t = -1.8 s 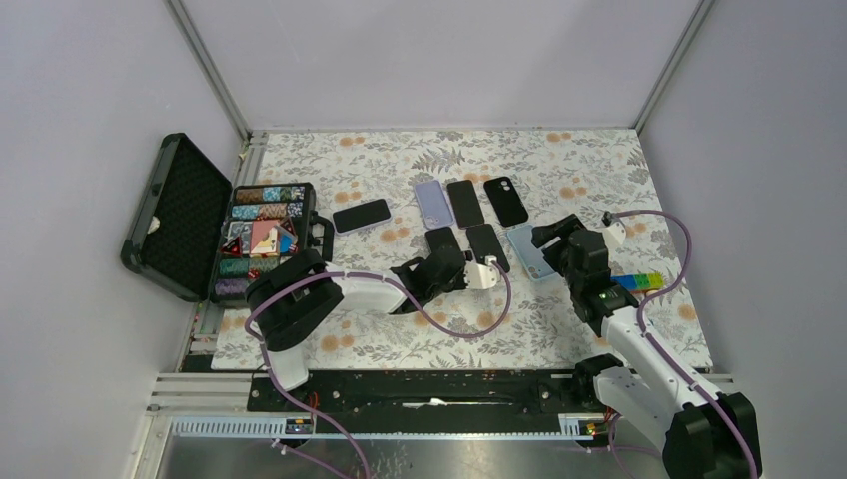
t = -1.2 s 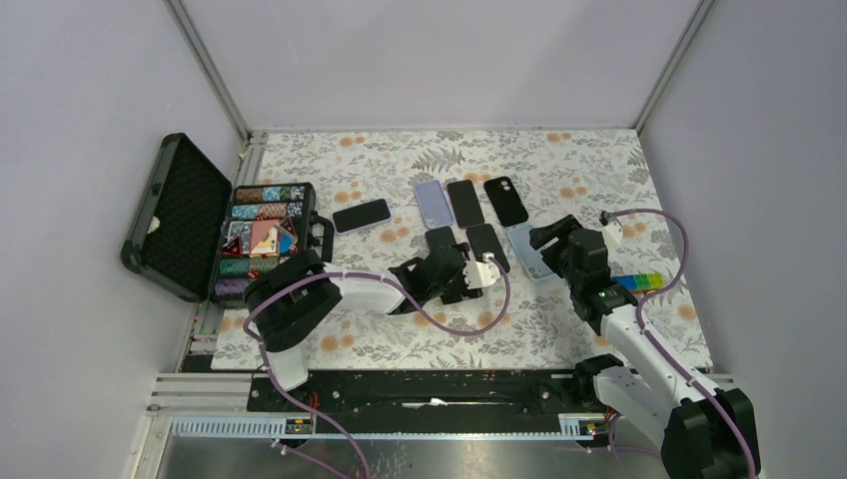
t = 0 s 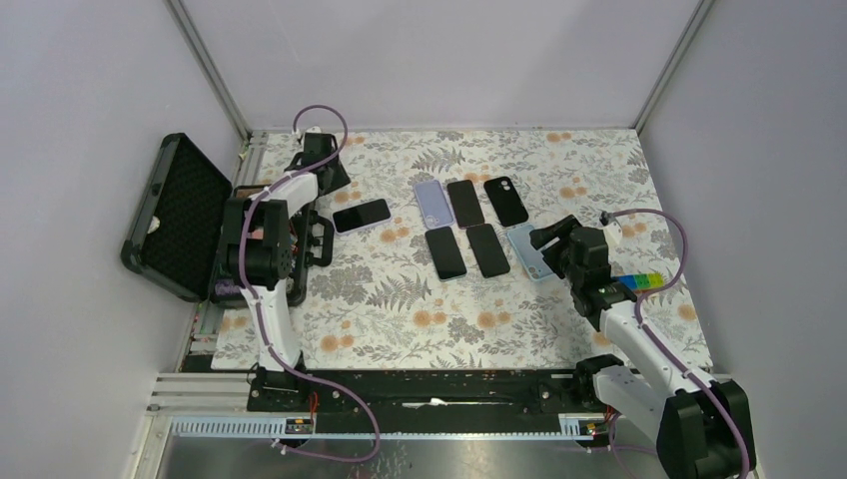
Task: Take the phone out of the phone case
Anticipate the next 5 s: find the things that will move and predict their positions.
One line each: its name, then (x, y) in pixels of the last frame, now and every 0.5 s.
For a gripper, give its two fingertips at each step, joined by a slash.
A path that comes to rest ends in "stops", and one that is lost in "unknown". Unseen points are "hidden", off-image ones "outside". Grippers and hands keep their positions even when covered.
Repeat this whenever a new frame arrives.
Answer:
black-screened smartphone: (361, 216) (361, 216) (361, 216) (372, 226) (383, 235) (389, 236) stops
lavender phone case: (361, 217) (361, 217) (361, 217) (372, 227) (383, 235) (389, 237) stops
robot's left gripper: (337, 185)/(345, 181) (332, 198)/(340, 192) (342, 205)/(351, 198) (352, 218)/(362, 212) (348, 245)/(372, 236) (337, 232)/(370, 218) (342, 222)/(373, 207) (375, 251)/(407, 237) (377, 247)/(409, 235) (377, 245)/(404, 234) (377, 244)/(403, 235)
robot's right gripper: (533, 231)/(549, 249) (544, 227)/(558, 246) (553, 224)/(566, 243) (563, 228)/(576, 247) (565, 236)/(579, 255) (563, 239)/(577, 257) (560, 239)/(573, 257) (543, 243)/(563, 266) (539, 245)/(559, 267) (536, 241)/(556, 262) (499, 237)/(518, 250)

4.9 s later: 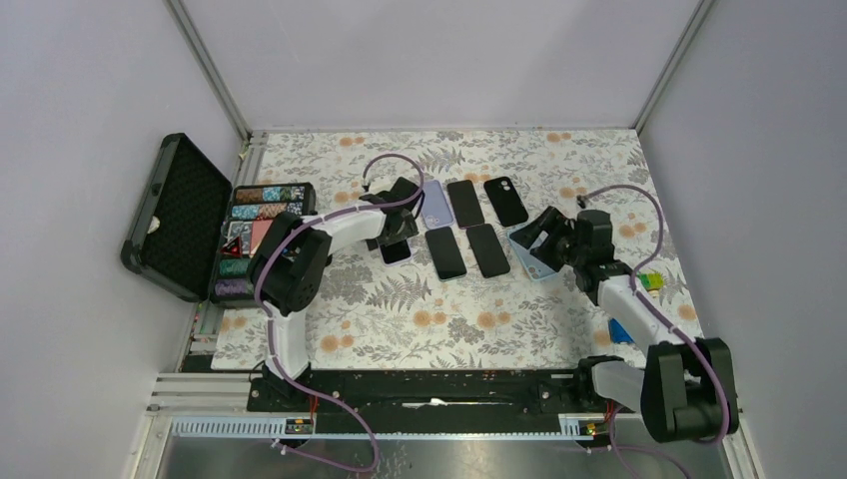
black-screened smartphone: (392, 238) (382, 254) (386, 261) (392, 259) (394, 256) (408, 238) (413, 221) (411, 223) (407, 225) (402, 226) (394, 210)
lavender phone case: (392, 239) (382, 255) (386, 262) (392, 261) (394, 258) (408, 239) (413, 221) (411, 223) (407, 225) (402, 226) (394, 210)
robot's left gripper: (378, 244)/(403, 234) (368, 261)/(394, 251) (377, 265)/(401, 252) (382, 264)/(406, 251) (380, 260)/(410, 245) (380, 230)/(405, 220) (398, 215)/(410, 212) (402, 210)/(408, 207) (409, 211)/(409, 211) (406, 213)/(406, 213) (391, 195)/(390, 194)
robot's right gripper: (511, 235)/(530, 250) (444, 254)/(459, 259) (404, 271)/(420, 274) (401, 265)/(408, 268) (402, 264)/(404, 265) (420, 247)/(421, 249) (424, 237)/(425, 238) (422, 235)/(422, 237) (421, 239)/(421, 240) (425, 232)/(422, 237) (431, 226)/(427, 230)

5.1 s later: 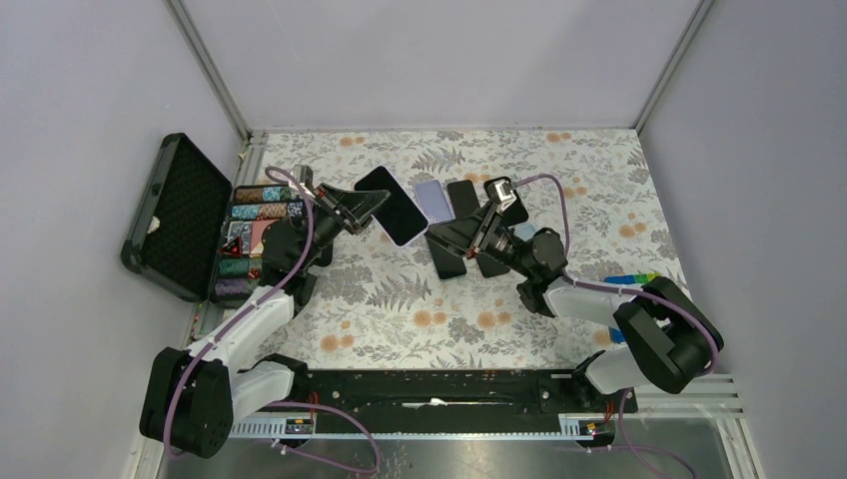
black-screened smartphone: (392, 206) (390, 201) (392, 201) (393, 197) (398, 189) (403, 180) (404, 178) (405, 183) (398, 187) (394, 188) (390, 188)
lavender phone case: (392, 206) (390, 201) (392, 201) (393, 197) (398, 189) (405, 181) (405, 179) (407, 184) (399, 187) (395, 188) (391, 188)
robot's left gripper: (389, 192)/(388, 190) (386, 186)/(385, 184) (390, 186)/(389, 185) (393, 183)/(392, 182) (400, 177)/(398, 175) (409, 165)/(406, 163) (411, 162)/(408, 160) (410, 164)/(407, 162) (399, 168)/(397, 167) (394, 173)/(392, 171) (388, 171)/(386, 170)
robot's right gripper: (429, 226)/(425, 229) (432, 213)/(425, 221) (430, 211)/(425, 216) (426, 209)/(426, 210) (427, 204)/(427, 205) (429, 202)/(429, 202) (428, 208)/(425, 206) (422, 234)/(420, 221) (387, 258)/(398, 237) (386, 232)/(399, 213) (383, 227)/(393, 214)

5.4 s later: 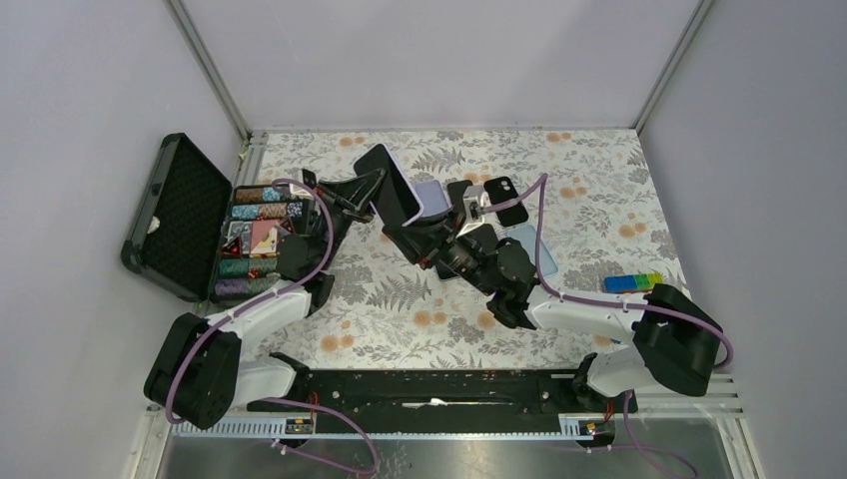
black-screened smartphone: (388, 187) (396, 190) (402, 192) (403, 195) (400, 194) (395, 191) stops
robot's left gripper: (387, 170)/(385, 169) (395, 178)/(393, 176) (405, 181)/(403, 178) (403, 184)/(401, 181) (401, 181)/(400, 178) (396, 179)/(394, 177) (396, 179)/(394, 177) (397, 182)/(396, 179) (397, 186)/(395, 183) (391, 183)/(390, 180) (391, 181)/(389, 178)
robot's right gripper: (385, 225)/(389, 220) (391, 225)/(396, 220) (400, 226)/(404, 221) (401, 229)/(405, 225) (408, 232)/(426, 215) (416, 228)/(423, 215) (413, 208)/(415, 203) (412, 211)/(416, 206) (411, 215)/(417, 209) stops

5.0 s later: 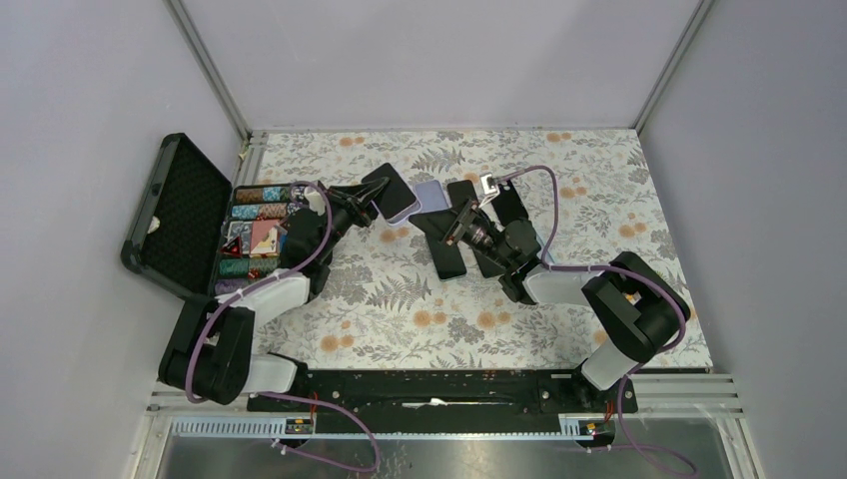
black-screened smartphone: (390, 193) (397, 189) (406, 184) (413, 187) (426, 199) (422, 228) (426, 247) (429, 251) (430, 251) hidden hidden
lavender phone case: (390, 193) (397, 189) (406, 184) (413, 187) (426, 199) (422, 228) (426, 247) (430, 253) (433, 257) stops
robot's left gripper: (391, 181)/(389, 178) (397, 178)/(395, 176) (410, 170)/(409, 168) (410, 183)/(410, 178) (363, 222)/(381, 210) (390, 231)/(416, 236) (415, 256)/(432, 267) (423, 265)/(432, 271) (425, 260)/(429, 263) (421, 255)/(428, 259) (419, 254)/(421, 254)
robot's right gripper: (411, 216)/(415, 214) (416, 215)/(416, 215) (422, 209)/(421, 209) (424, 216)/(424, 216) (435, 221)/(435, 221) (430, 252)/(430, 252) (431, 264)/(431, 264) (432, 270)/(432, 270) (436, 269)/(436, 269) (440, 276)/(440, 276) (439, 279)/(439, 279)

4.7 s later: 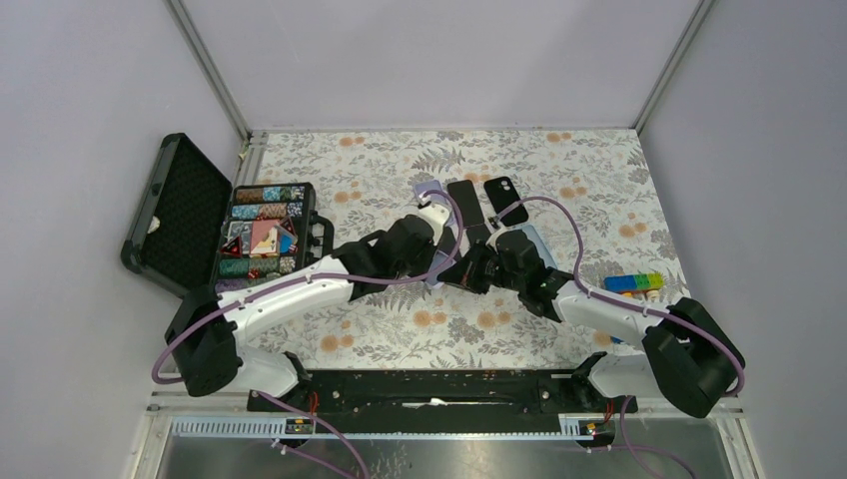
black-screened smartphone: hidden hidden (367, 205) (369, 206) (371, 207) (374, 208) (385, 212) hidden hidden hidden hidden
lavender phone case: (433, 262) (429, 259) (418, 250) (415, 249) (412, 250) stops
robot's left gripper: (422, 255)/(428, 259) (409, 239)/(410, 240) (360, 218)/(362, 219) (360, 213)/(362, 214) (364, 215)/(365, 215) (365, 215)/(366, 215) (387, 214)/(388, 215) (397, 188)/(398, 189) (399, 198)/(399, 199) (398, 201)/(399, 207) (401, 204)/(402, 210)
robot's right gripper: (439, 277)/(439, 277) (439, 274)/(439, 274) (431, 267)/(431, 267) (419, 256)/(419, 256) (412, 268)/(413, 271) (405, 273)/(409, 281) (435, 266)/(440, 273) (493, 259)/(497, 267) (511, 261)/(516, 270) stops

